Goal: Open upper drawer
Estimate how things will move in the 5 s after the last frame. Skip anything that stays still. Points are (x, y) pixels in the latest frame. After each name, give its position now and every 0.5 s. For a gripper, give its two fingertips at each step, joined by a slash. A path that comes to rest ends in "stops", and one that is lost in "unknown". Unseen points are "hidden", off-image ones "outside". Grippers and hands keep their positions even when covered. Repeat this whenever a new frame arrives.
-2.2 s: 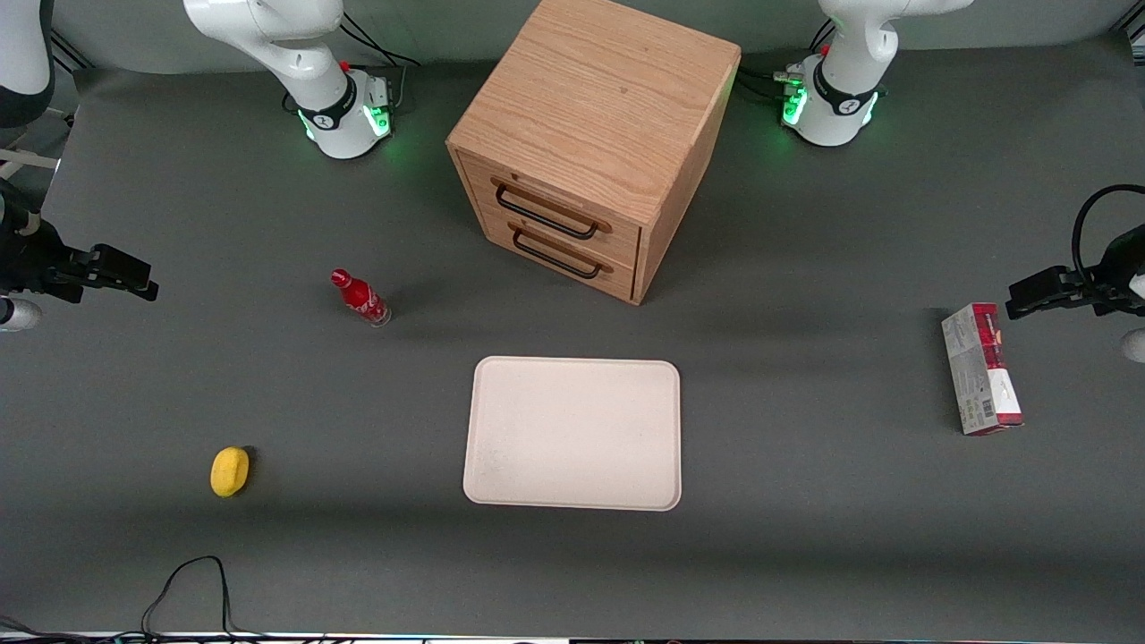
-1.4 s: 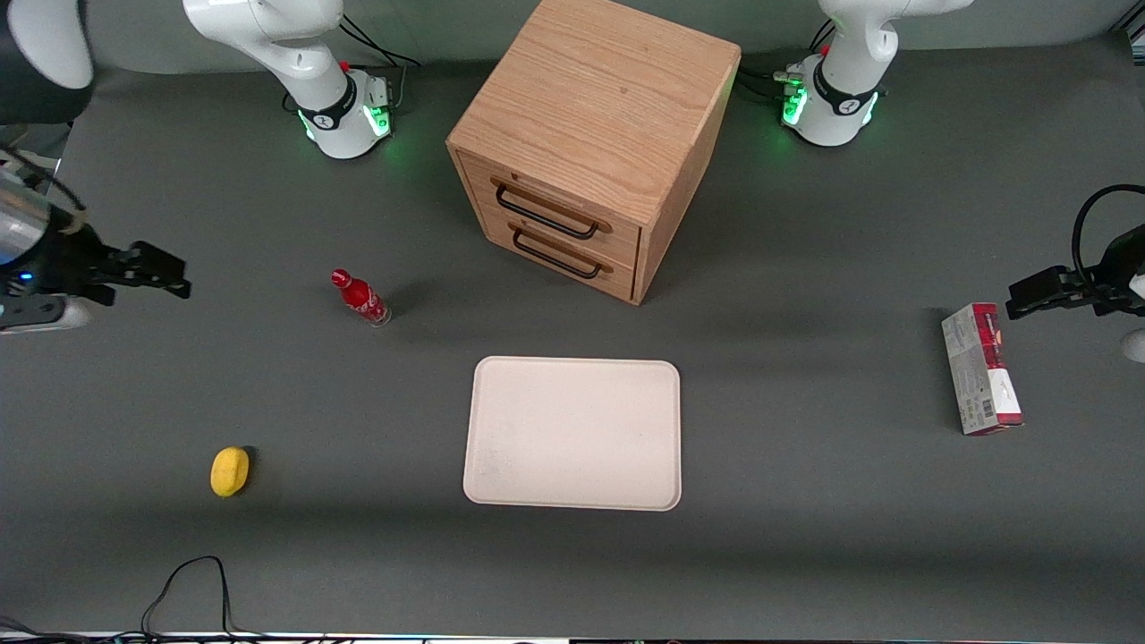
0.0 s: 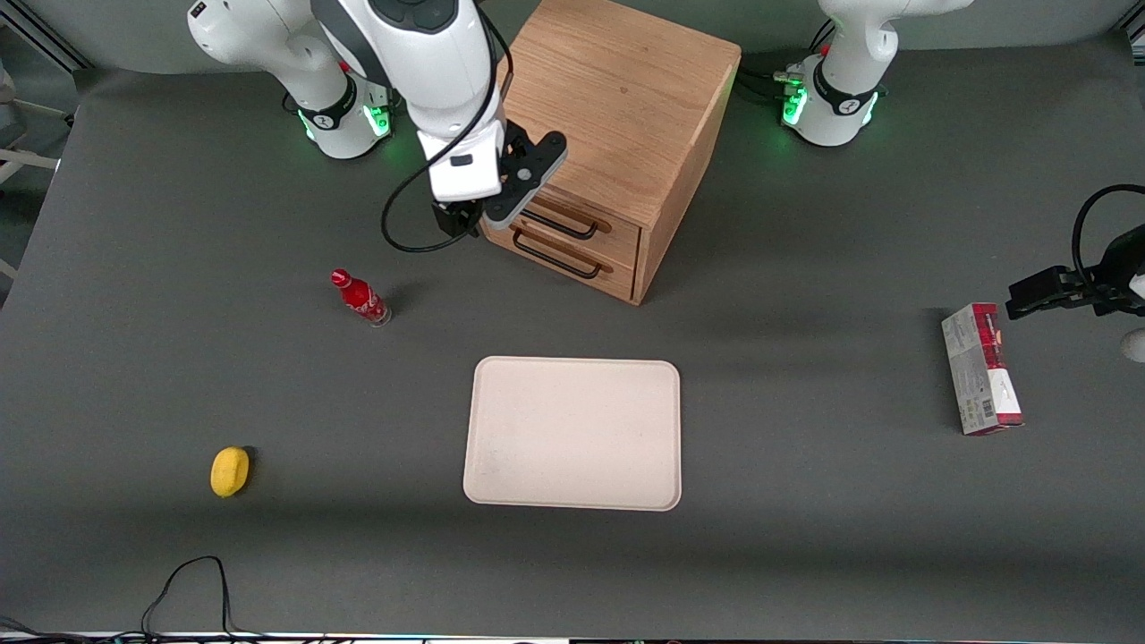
wooden upper drawer with black handle: (583, 143) (583, 143) (583, 143) (583, 143) (583, 143) (583, 143) (582, 145) (580, 149) (578, 152) (574, 159) (570, 166)
gripper: (475, 231)/(515, 183) (493, 227)/(527, 174) (499, 230)/(531, 177) (514, 247)/(543, 198) (515, 257)/(544, 209) (513, 264)/(541, 217) (510, 272)/(540, 226) (513, 273)/(541, 226) (512, 277)/(540, 230) (501, 290)/(530, 243) (500, 294)/(529, 247)

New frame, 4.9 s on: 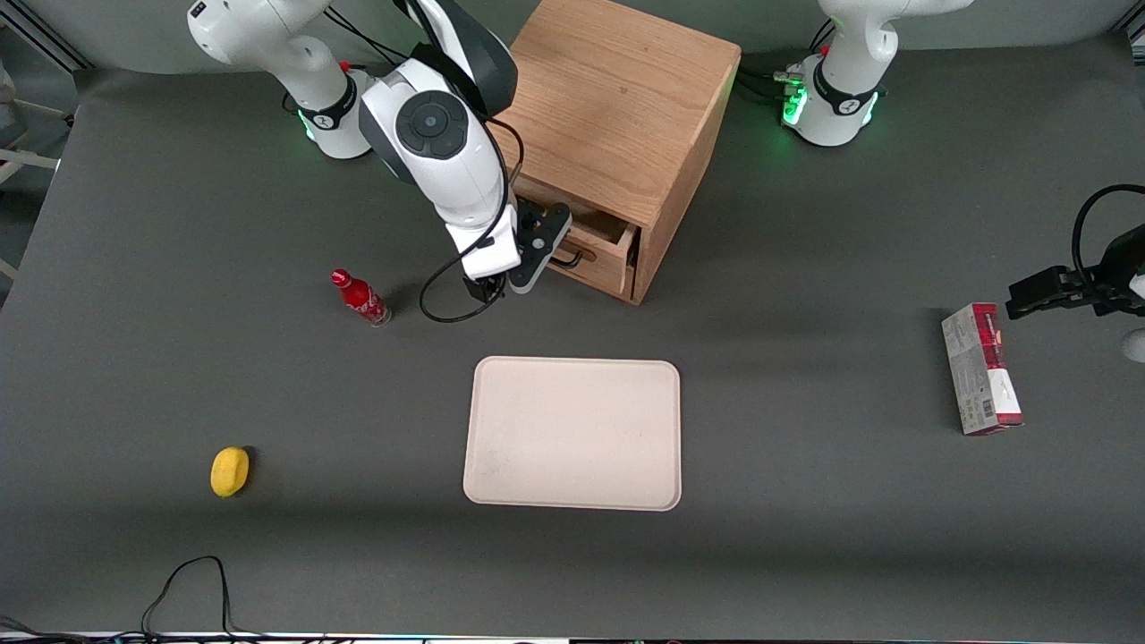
wooden upper drawer with black handle: (571, 165) (565, 174) (558, 187) (551, 201) (541, 219) (531, 236) (522, 253) (517, 262) (510, 274) stops
gripper: (500, 293)/(529, 246) (493, 303)/(522, 256) (483, 316)/(513, 268) (475, 331)/(506, 283) (457, 357)/(488, 308) (443, 372)/(475, 323) (426, 392)/(459, 342) (425, 406)/(458, 356) (412, 420)/(448, 371) (409, 418)/(446, 367) (364, 395)/(412, 340)

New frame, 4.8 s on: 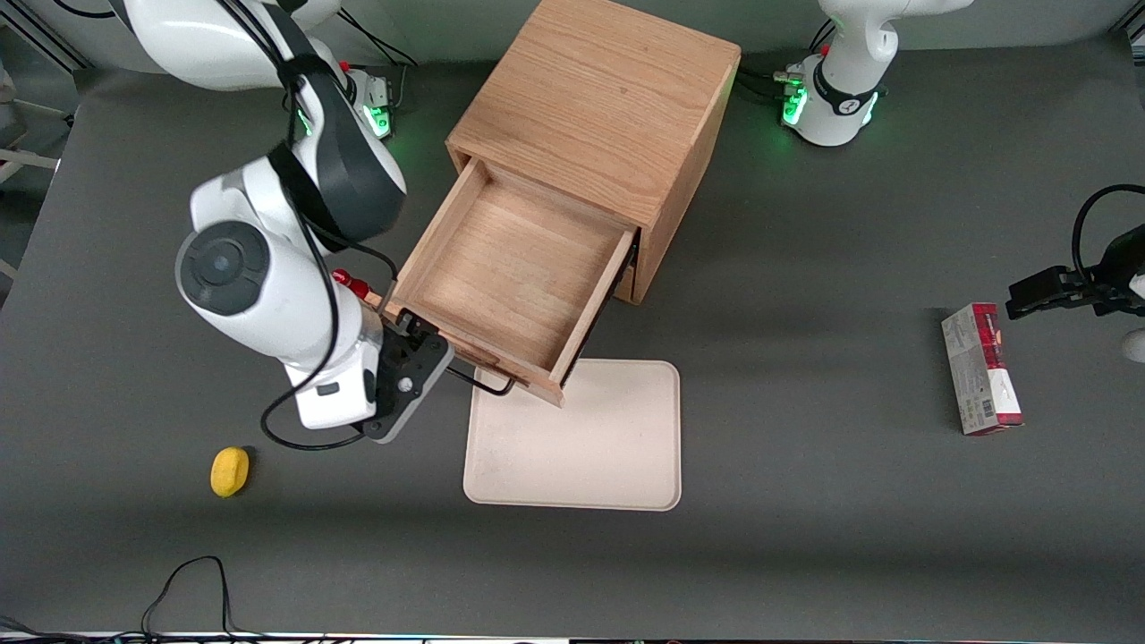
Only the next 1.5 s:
gripper: (389, 412)/(429, 358) (309, 355)/(371, 309) (188, 321)/(260, 296) (103, 307)/(170, 297)

